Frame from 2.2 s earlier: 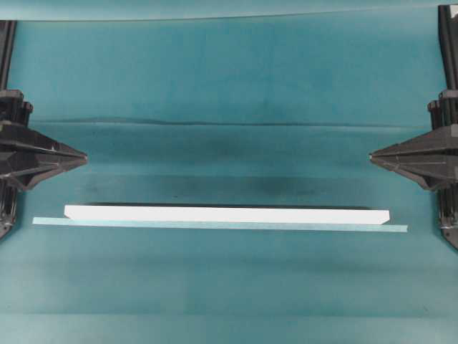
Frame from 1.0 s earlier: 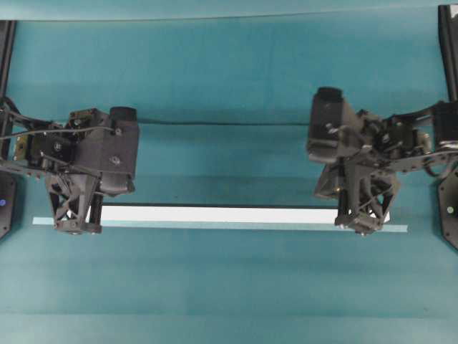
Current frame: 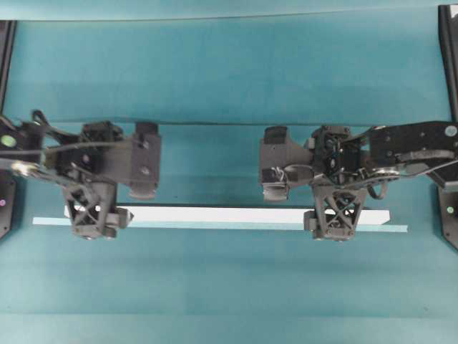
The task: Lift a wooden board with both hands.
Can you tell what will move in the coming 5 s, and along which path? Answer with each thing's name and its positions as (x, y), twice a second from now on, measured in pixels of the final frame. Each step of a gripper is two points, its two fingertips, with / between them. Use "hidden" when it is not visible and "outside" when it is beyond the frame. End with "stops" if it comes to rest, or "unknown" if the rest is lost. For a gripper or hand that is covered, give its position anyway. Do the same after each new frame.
long white board: (227, 214) (227, 214) (227, 214) (227, 214) (227, 214) (227, 213) (227, 207) (226, 201) (226, 192) (226, 182) (226, 172)
robot's left gripper: (138, 166)/(136, 217) (145, 175)/(145, 221) (155, 180)/(156, 224) (156, 185)/(156, 229) (154, 203)/(153, 215) (154, 204)/(154, 213) (153, 202)/(153, 210) (148, 194)/(148, 204) (142, 187)/(142, 197) (141, 179)/(141, 190) (135, 163)/(135, 175)
robot's right gripper: (306, 222)/(305, 172) (304, 229)/(303, 182) (293, 234)/(292, 190) (292, 235)/(291, 191) (291, 220)/(291, 207) (290, 219)/(291, 208) (293, 217)/(293, 205) (296, 210)/(297, 197) (298, 199)/(299, 186) (302, 193)/(303, 179) (307, 179)/(308, 163)

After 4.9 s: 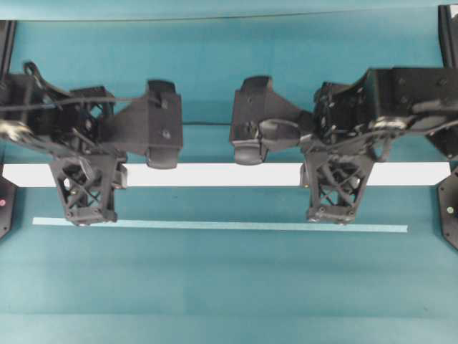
long white board: (226, 174) (227, 164) (228, 154) (228, 153) (230, 157) (232, 164) (232, 185) (229, 196) (231, 202) (227, 207) (225, 210)
robot's left gripper: (136, 167)/(136, 179) (135, 155)/(135, 168) (136, 143)/(136, 156) (136, 141)/(136, 154) (137, 141)/(137, 154) (143, 153)/(143, 165) (148, 175)/(148, 186) (150, 184)/(150, 194) (154, 191)/(155, 200) (154, 195)/(154, 204) (155, 198)/(156, 207)
robot's right gripper: (305, 182)/(306, 166) (314, 172)/(315, 156) (317, 167)/(318, 150) (316, 165)/(317, 148) (316, 164)/(317, 146) (314, 173)/(315, 157) (299, 195)/(299, 181) (290, 205)/(290, 192) (289, 210)/(288, 198) (283, 215)/(282, 203) (280, 218)/(280, 207)

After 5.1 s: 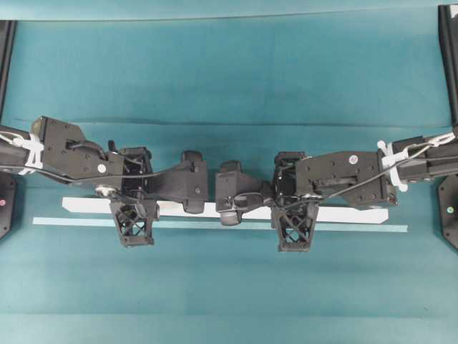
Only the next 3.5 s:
robot's left gripper: (156, 199)/(156, 207) (159, 203)/(159, 211) (158, 204)/(158, 212) (160, 205)/(160, 213) (159, 204)/(160, 215) (146, 188)/(150, 233) (150, 180)/(153, 228) (140, 165)/(142, 218)
robot's right gripper: (281, 218)/(280, 207) (283, 219)/(282, 207) (283, 219)/(282, 208) (282, 220)/(282, 208) (280, 232)/(279, 198) (276, 237)/(277, 194) (269, 229)/(273, 183) (279, 210)/(283, 159)

